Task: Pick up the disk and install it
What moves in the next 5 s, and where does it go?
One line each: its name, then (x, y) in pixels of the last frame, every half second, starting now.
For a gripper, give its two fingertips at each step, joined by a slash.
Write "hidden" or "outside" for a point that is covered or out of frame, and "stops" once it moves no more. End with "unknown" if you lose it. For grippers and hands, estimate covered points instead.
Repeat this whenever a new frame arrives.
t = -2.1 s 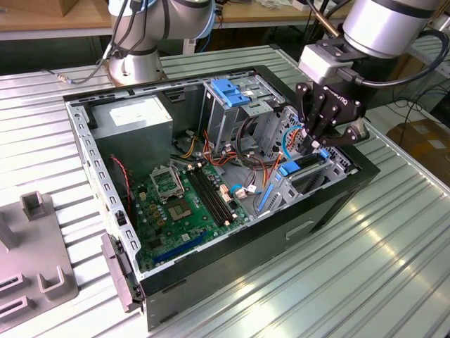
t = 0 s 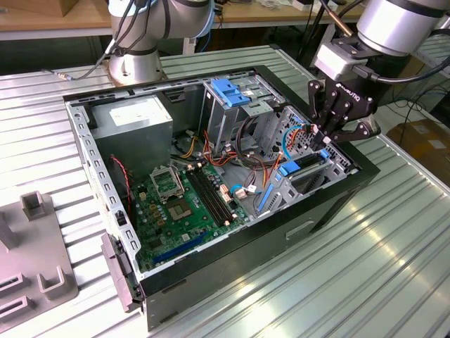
multicolored SATA power cable: (304, 134) (306, 134) (309, 133) (312, 132) stops
gripper: (318, 145)/(319, 146) (320, 144)/(321, 145) (323, 143)/(324, 144) (325, 142)/(326, 143) (330, 140)/(331, 140) (331, 139)/(332, 139) (331, 138)/(332, 139) (332, 138)/(333, 139) (332, 138)/(333, 139) (332, 138)/(334, 139) (330, 136)/(338, 140)

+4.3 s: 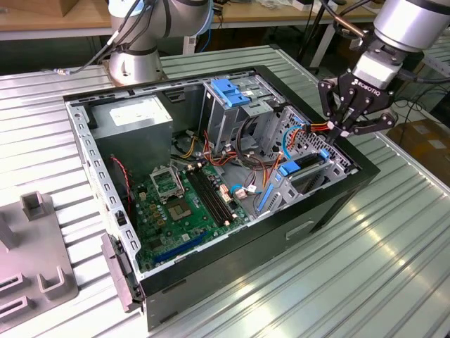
gripper: (332, 138)/(333, 139) (329, 136)/(337, 140) (329, 134)/(341, 140) (328, 131)/(340, 137) (327, 127)/(339, 133) (325, 124)/(337, 129) (323, 120)/(335, 126) (321, 116)/(332, 122) (319, 113)/(330, 118) (317, 110)/(328, 115) (317, 110)/(328, 114)

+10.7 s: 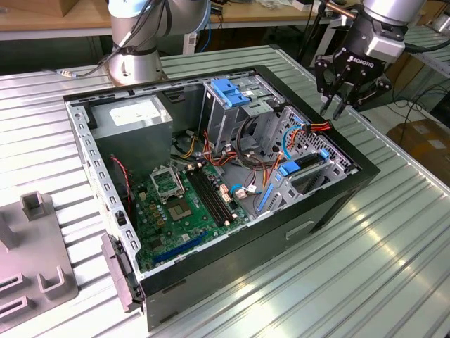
gripper: (324, 110)/(336, 114) (324, 111)/(336, 114) (323, 114)/(335, 116) (322, 116)/(333, 118) (322, 117)/(333, 119) (323, 119)/(334, 120) (325, 120)/(336, 122) (326, 121)/(337, 122) (325, 122)/(336, 123) (326, 122)/(336, 123) (329, 122)/(333, 122)

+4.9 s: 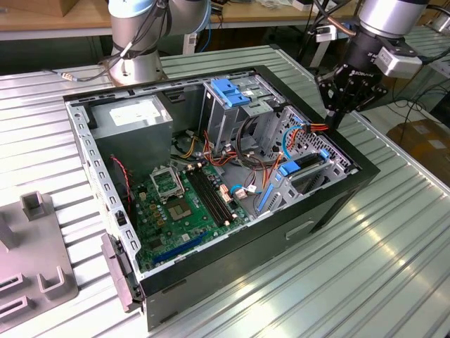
multicolored SATA power cable: (313, 130) (313, 128) (312, 128) (310, 128) (308, 129) (307, 130) (306, 130) (305, 130) (304, 130) stops
gripper: (329, 122)/(332, 122) (330, 121)/(333, 121) (331, 119)/(334, 120) (330, 120)/(333, 120) (322, 122)/(325, 122) (322, 122)/(325, 122) (321, 122)/(325, 123) (321, 122)/(325, 123) (319, 123)/(322, 124) stops

